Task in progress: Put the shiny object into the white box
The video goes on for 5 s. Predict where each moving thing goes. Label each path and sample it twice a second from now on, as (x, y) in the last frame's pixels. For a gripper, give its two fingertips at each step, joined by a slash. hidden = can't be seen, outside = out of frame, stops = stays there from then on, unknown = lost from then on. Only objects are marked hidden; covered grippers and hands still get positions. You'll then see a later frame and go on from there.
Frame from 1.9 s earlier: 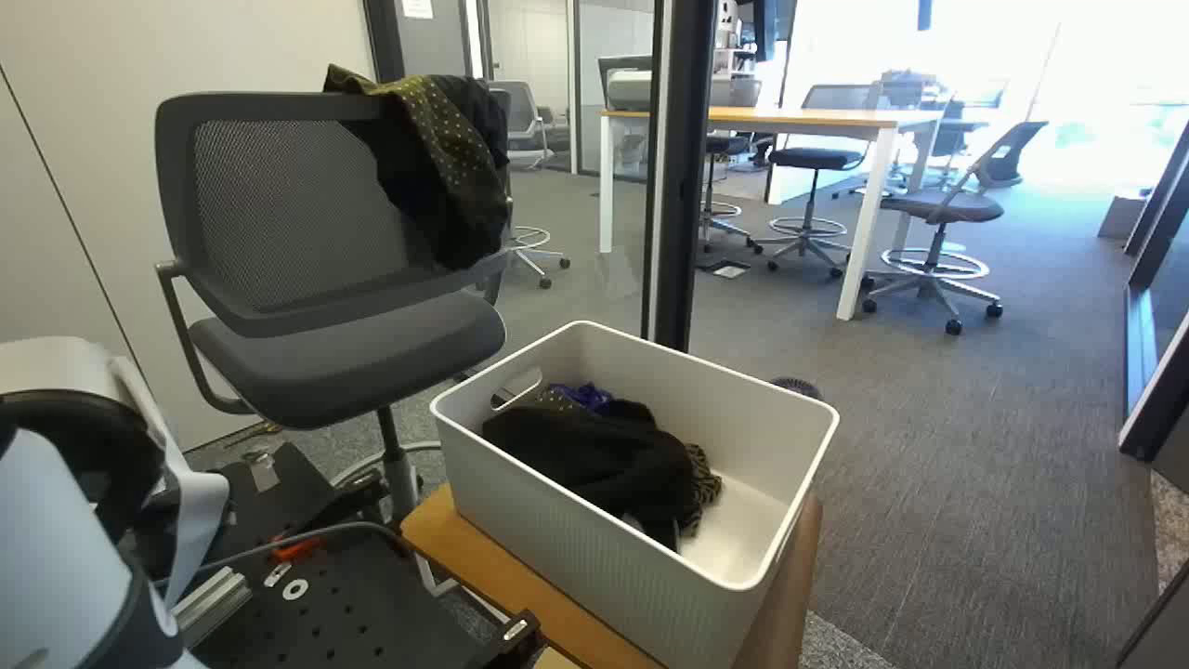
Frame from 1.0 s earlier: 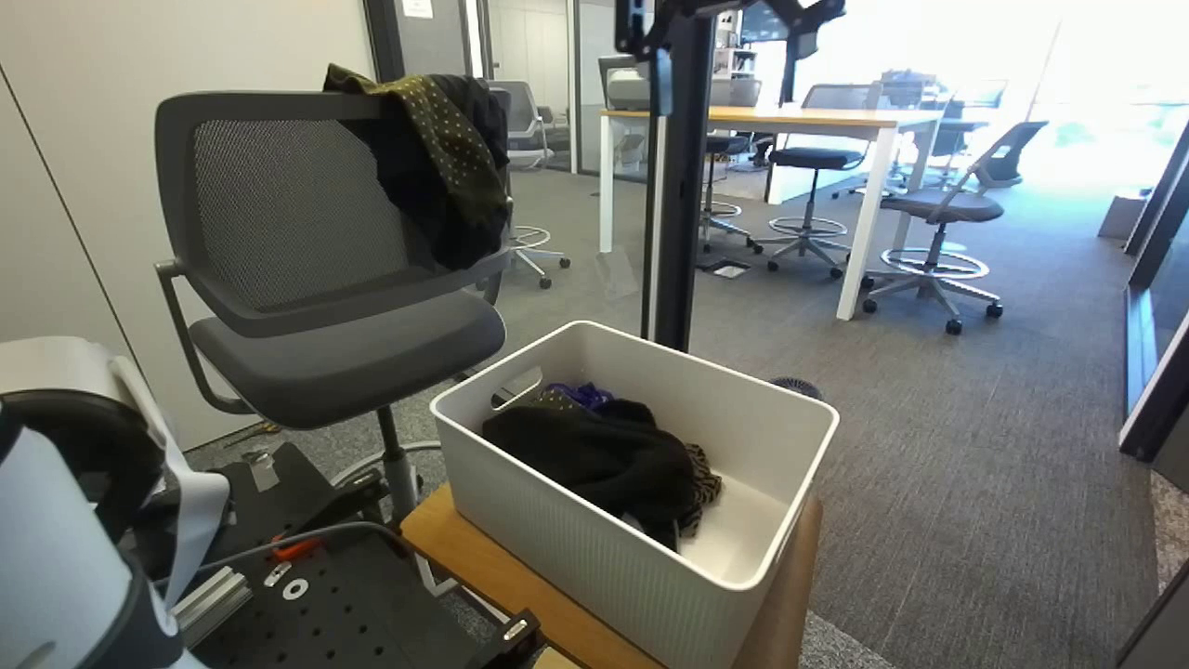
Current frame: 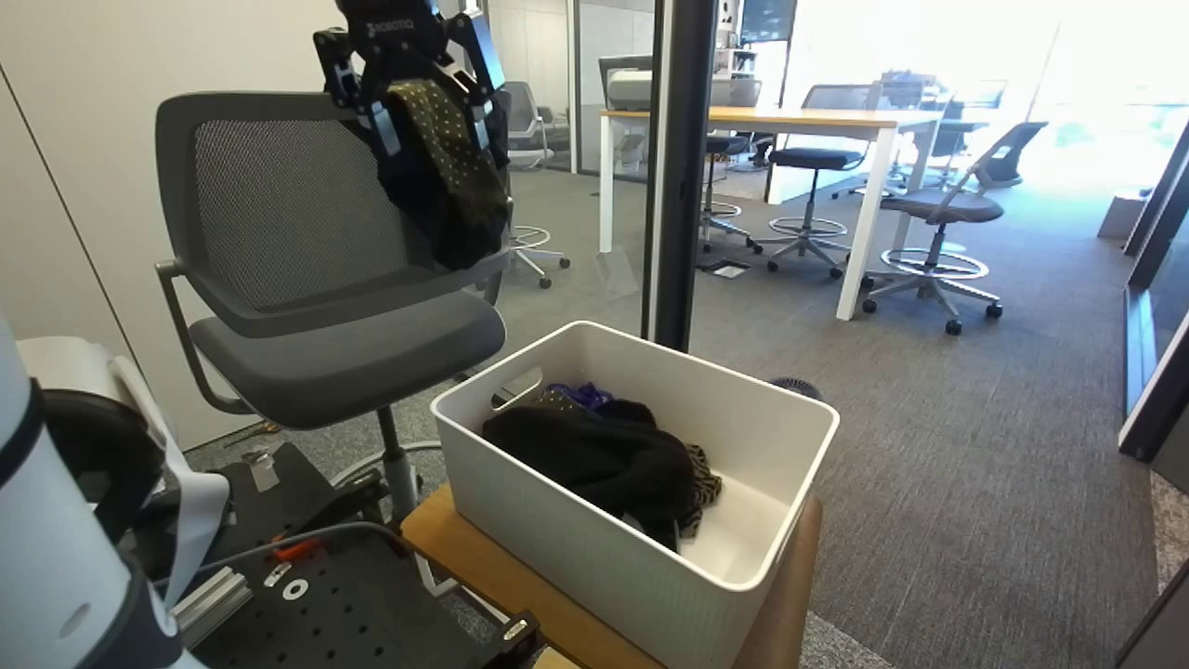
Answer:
shiny studded olive cloth: (439, 141) (439, 141) (439, 141) (439, 141) (442, 141) (450, 141) (457, 136) (464, 127) (498, 65) (631, 44) (680, 84)
gripper: (480, 148)/(397, 155) (415, 156)/(334, 152) (409, 147)/(334, 134) (427, 135)/(357, 133) (468, 118)/(403, 130) (479, 122)/(423, 133) (470, 135)/(450, 139) (480, 128)/(478, 128) (532, 70)/(530, 70) outside (698, 38)/(696, 37)

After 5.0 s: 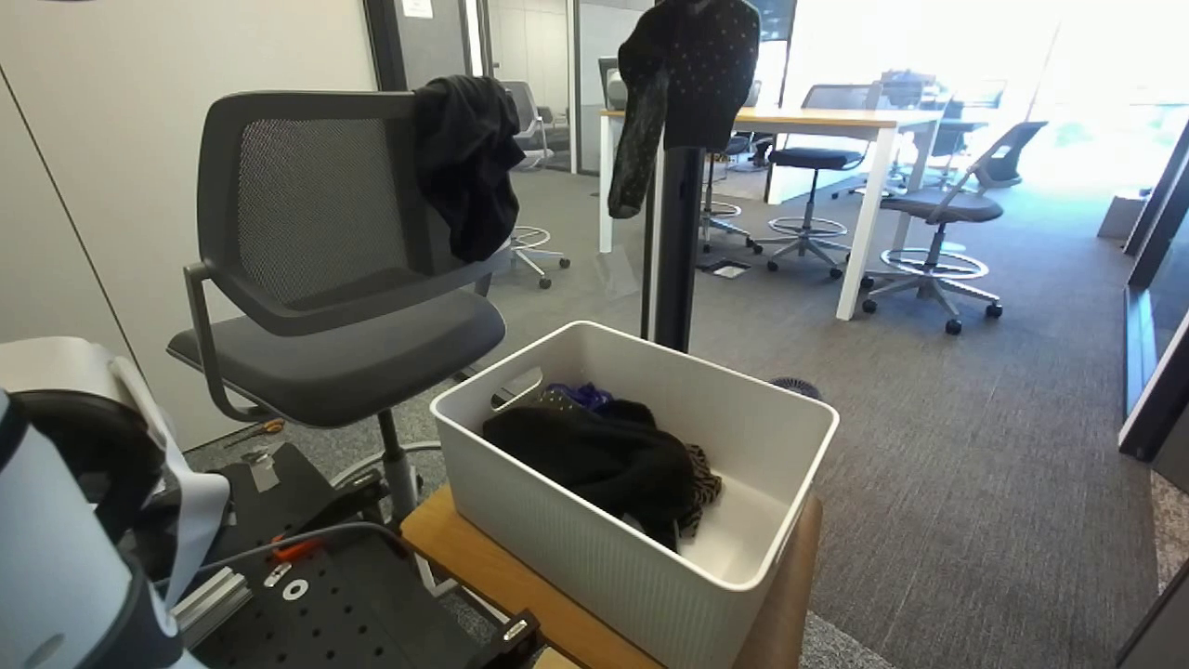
shiny studded olive cloth: (680, 84) (714, 185) (684, 294) (676, 389) (674, 424) (672, 459) (670, 478) (669, 474) stops
gripper: (698, 38)/(696, 37) (724, 133)/(723, 132) (686, 254)/(685, 253) (673, 345)/(672, 344) (663, 413)/(662, 412) (670, 455)/(670, 453) (681, 472)/(681, 471) (679, 473)/(676, 457) (691, 440)/(681, 404) (692, 317)/(660, 289) (589, 156)/(529, 158)

